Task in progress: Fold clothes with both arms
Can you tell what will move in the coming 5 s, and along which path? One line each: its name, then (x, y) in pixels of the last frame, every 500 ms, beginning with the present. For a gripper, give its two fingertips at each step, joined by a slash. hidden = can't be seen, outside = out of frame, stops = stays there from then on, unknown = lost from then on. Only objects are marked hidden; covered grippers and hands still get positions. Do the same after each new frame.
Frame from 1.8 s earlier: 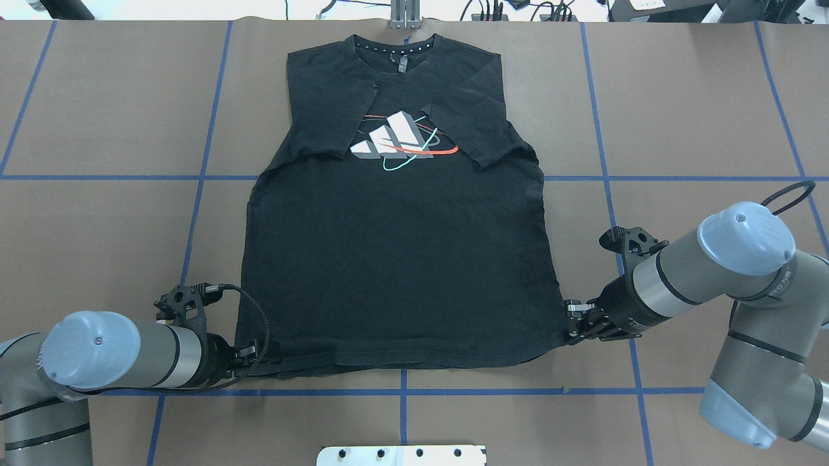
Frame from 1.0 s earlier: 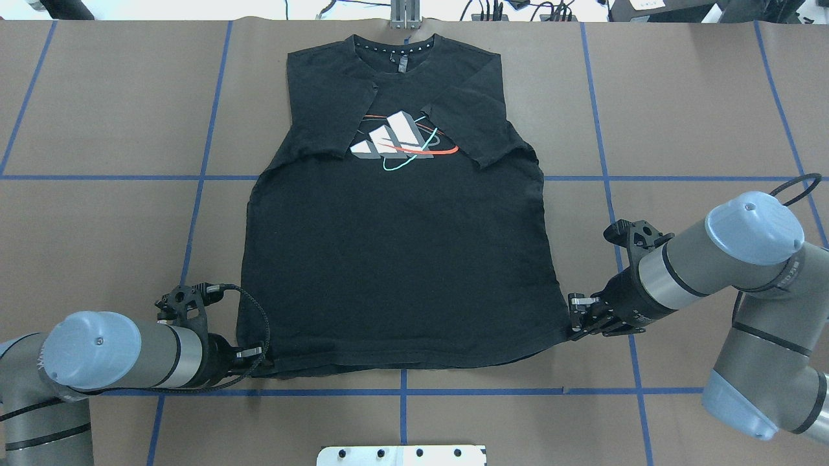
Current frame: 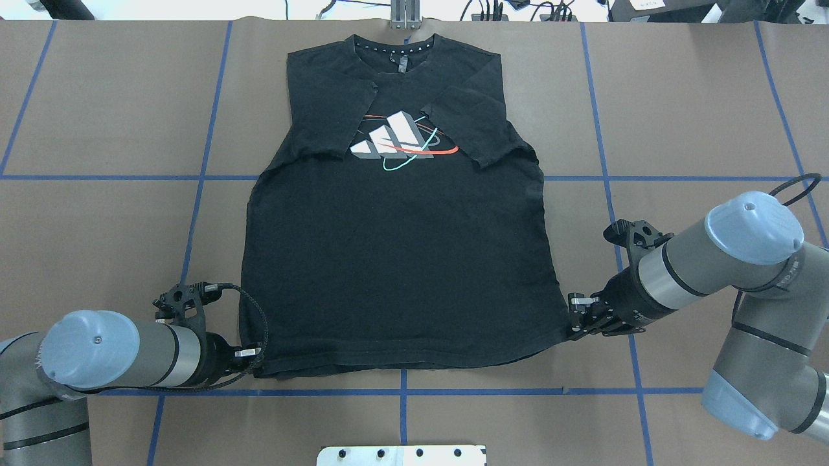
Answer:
robot's left gripper: (257, 363)/(259, 362) (240, 364)/(268, 357) (241, 364)/(268, 356) (240, 365)/(265, 358) (238, 368)/(264, 361) stops

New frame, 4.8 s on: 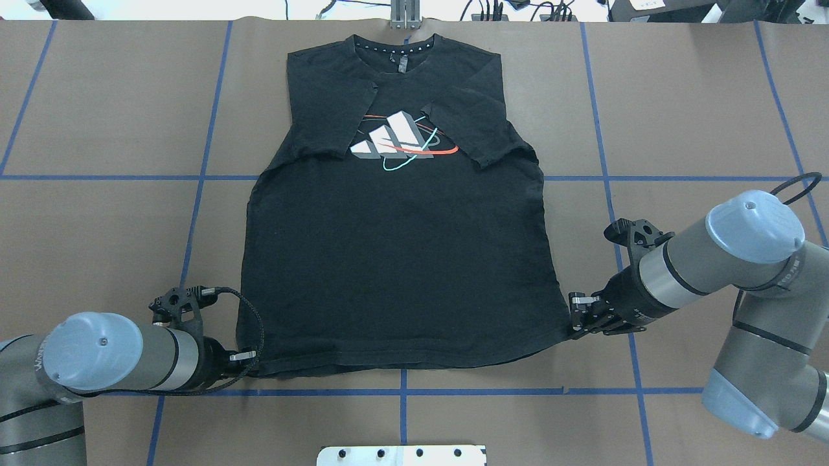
black T-shirt: (399, 220) (399, 220) (399, 220) (400, 221) (402, 226) (406, 244) (408, 281) (410, 309) (411, 277) (413, 245) (413, 221)
robot's left gripper: (243, 370)/(257, 366) (242, 373)/(257, 369) (243, 375)/(256, 372) (250, 375)/(252, 375) (260, 378)/(262, 378) (235, 392)/(236, 392) (201, 419)/(202, 419) (190, 465)/(192, 465) (202, 404)/(203, 404) (240, 301)/(242, 301) (234, 202)/(235, 202)
robot's right gripper: (569, 333)/(570, 333) (570, 332)/(570, 332) (571, 332)/(571, 332) (573, 329)/(573, 329) (596, 330)/(596, 330) (639, 362)/(639, 362) (668, 432)/(668, 432) (659, 443)/(659, 443) (625, 331)/(626, 331) (612, 225)/(613, 226) (605, 174)/(605, 174)

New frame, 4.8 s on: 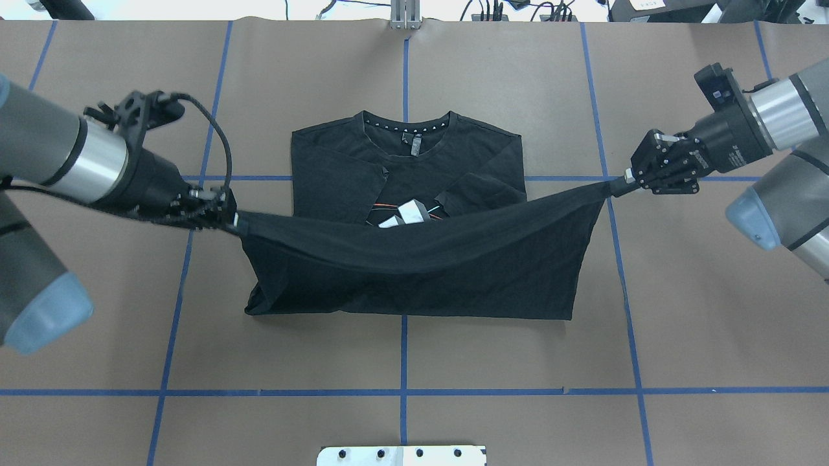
black T-shirt: (414, 224) (411, 215) (407, 206) (406, 202) (406, 199) stops
robot's left gripper: (245, 235)/(247, 235) (235, 168)/(236, 167) (243, 150)/(244, 150) (244, 142)/(245, 142) (255, 127)/(256, 127) (261, 127)/(262, 127) (254, 132)/(255, 132) (255, 132)/(256, 132) (263, 127)/(264, 127) stops
robot's right gripper: (610, 191)/(610, 192) (591, 146)/(592, 147) (581, 122)/(581, 123) (570, 102)/(570, 103) (555, 100)/(556, 100) (546, 104)/(546, 105) (555, 108)/(556, 108) (563, 112)/(564, 112) (566, 112)/(566, 112) stops

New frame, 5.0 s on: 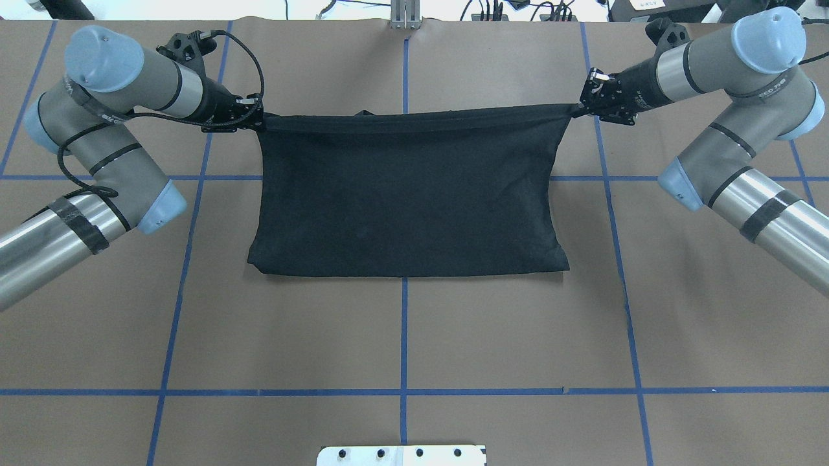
black T-shirt: (409, 194) (409, 195) (409, 197) (409, 197) (409, 197) (409, 197) (409, 197) (409, 197) (408, 200) (410, 225) (404, 266)
robot's left gripper: (263, 127)/(264, 127) (265, 125)/(267, 124) (243, 119)/(276, 106) (237, 110)/(275, 94) (238, 106)/(277, 90) (239, 105)/(278, 89) (239, 105)/(278, 88) (239, 105)/(278, 88) (236, 106)/(275, 89) (233, 104)/(272, 88) (229, 105)/(268, 89)
robot's right gripper: (572, 113)/(572, 113) (568, 110)/(568, 111) (559, 102)/(577, 119) (556, 113)/(588, 141) (542, 188)/(579, 214) (535, 237)/(574, 258) (536, 248)/(573, 268) (539, 254)/(563, 267) (547, 270)/(548, 270) (530, 315)/(531, 316) (468, 402)/(470, 402)

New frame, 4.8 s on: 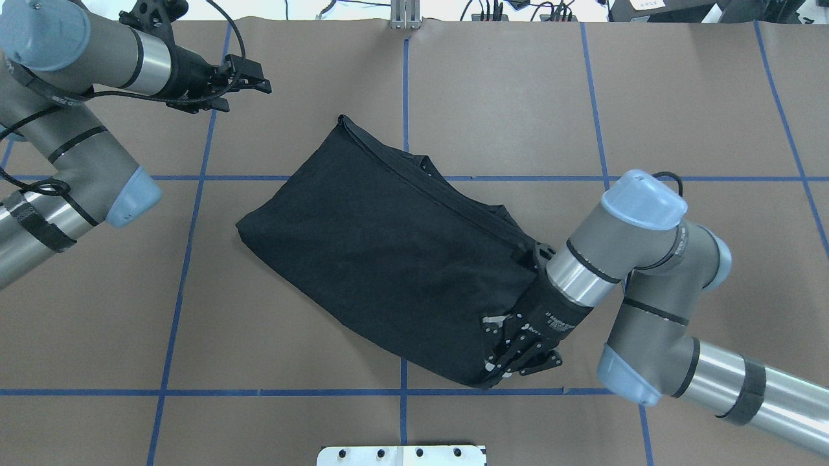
black T-shirt: (400, 256) (411, 283) (412, 286) (412, 286) (412, 286) (412, 286) (412, 286) (414, 286) (410, 285) (401, 277) (378, 241)
robot's left gripper: (230, 105)/(269, 88) (231, 106)/(269, 90) (225, 139)/(263, 123) (241, 198)/(280, 179) (245, 222)/(285, 203) (239, 232)/(279, 213) (247, 240)/(283, 225) (268, 234)/(278, 230) (271, 228)/(274, 226) (264, 174)/(267, 173) (278, 126)/(281, 125)
robot's right gripper: (487, 375)/(489, 376) (452, 415)/(461, 419) (438, 319)/(472, 338) (459, 218)/(500, 246) (461, 200)/(501, 229) (460, 198)/(500, 228) (460, 198)/(500, 227) (460, 197)/(500, 227) (461, 193)/(501, 223) (463, 187)/(502, 217) (463, 184)/(502, 214)

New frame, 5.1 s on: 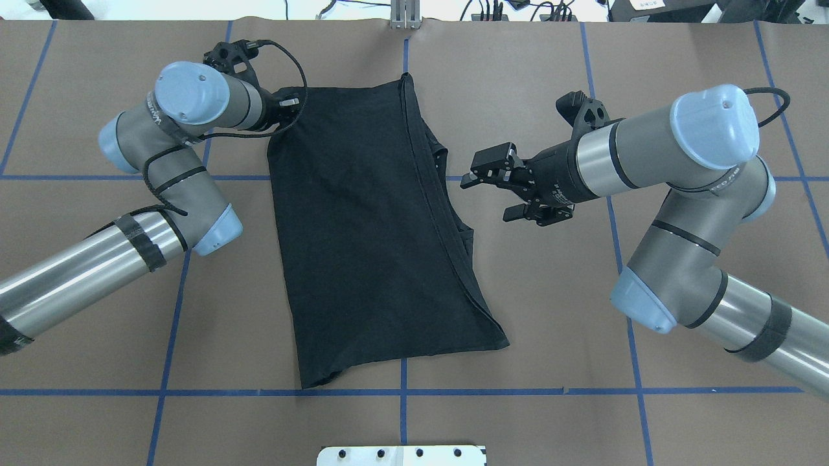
black T-shirt: (373, 234) (376, 220) stops
robot's left gripper: (285, 119)/(287, 118) (311, 96)/(314, 95) (322, 90)/(326, 89) (303, 80)/(331, 70) (251, 58)/(290, 45) (217, 74)/(259, 59) (209, 84)/(252, 69) (210, 92)/(253, 77) (212, 97)/(256, 82) stops
robot's right gripper: (464, 184)/(502, 214) (467, 185)/(505, 215) (468, 183)/(507, 212) (474, 181)/(514, 206) (476, 179)/(520, 198) (457, 215)/(505, 219) (441, 277)/(488, 265) (445, 297)/(490, 280) (448, 301)/(492, 283) (450, 303)/(494, 285) (455, 300)/(499, 282)

